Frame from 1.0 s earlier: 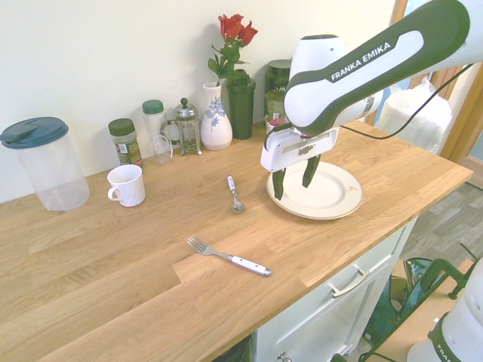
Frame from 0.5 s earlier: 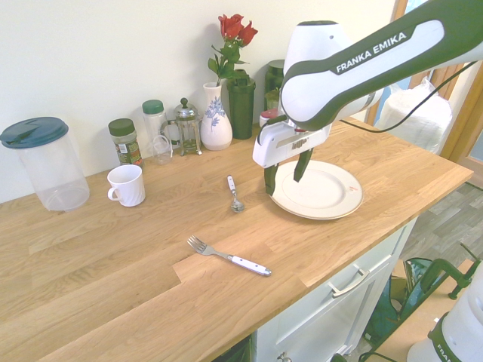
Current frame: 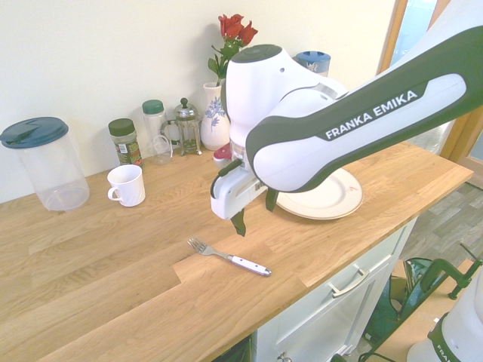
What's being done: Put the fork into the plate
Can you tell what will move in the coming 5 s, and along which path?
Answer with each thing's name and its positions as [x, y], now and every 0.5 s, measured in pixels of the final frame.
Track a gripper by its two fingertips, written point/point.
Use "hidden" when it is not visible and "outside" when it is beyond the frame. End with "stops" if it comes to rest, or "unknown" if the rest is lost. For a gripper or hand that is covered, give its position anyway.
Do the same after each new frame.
white-handled fork: [229, 257] [229, 257] [229, 257] [229, 257] [228, 256] [231, 251] [270, 223] [305, 193] [302, 190] stops
robot gripper: [242, 235]/[269, 210] [232, 270]/[256, 240] [232, 278]/[255, 249] [234, 273]/[248, 254] [235, 268]/[242, 259] [238, 261]/[244, 254] [275, 231]/[281, 225] [308, 200]/[316, 195] [304, 196]/[311, 193] stops

